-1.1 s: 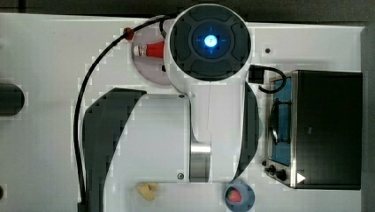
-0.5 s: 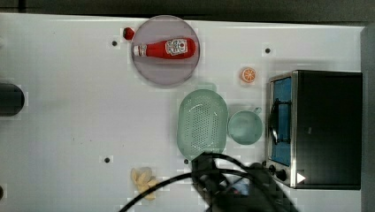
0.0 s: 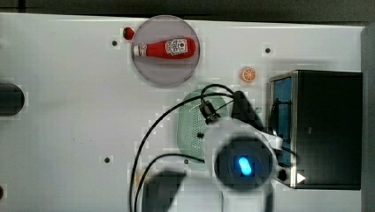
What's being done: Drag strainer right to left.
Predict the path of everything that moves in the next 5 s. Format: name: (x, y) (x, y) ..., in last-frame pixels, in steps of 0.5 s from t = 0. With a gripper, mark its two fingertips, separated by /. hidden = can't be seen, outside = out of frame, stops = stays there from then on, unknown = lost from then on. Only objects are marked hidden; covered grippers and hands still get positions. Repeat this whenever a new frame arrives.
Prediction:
green oval strainer: (202, 126) (202, 126) (202, 126) (201, 126) (190, 125) (176, 124) (159, 122) (144, 122) (130, 119) (114, 118) (95, 121)
gripper: (228, 145)/(210, 114) (203, 156)/(196, 131) (196, 128)/(191, 103) (187, 145)/(186, 121) (172, 144)/(171, 120) (158, 141)/(156, 118) (144, 142)/(142, 119) (127, 136)/(126, 113) (111, 135)/(111, 112) (95, 133)/(96, 109) (77, 135)/(77, 112)

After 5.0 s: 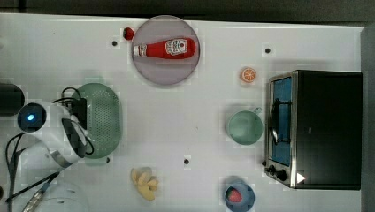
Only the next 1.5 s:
green oval strainer: (96, 121) (85, 125) stops
gripper: (79, 135)/(79, 112) (70, 139)/(70, 116) (87, 148)/(86, 124) (85, 131)/(76, 102)

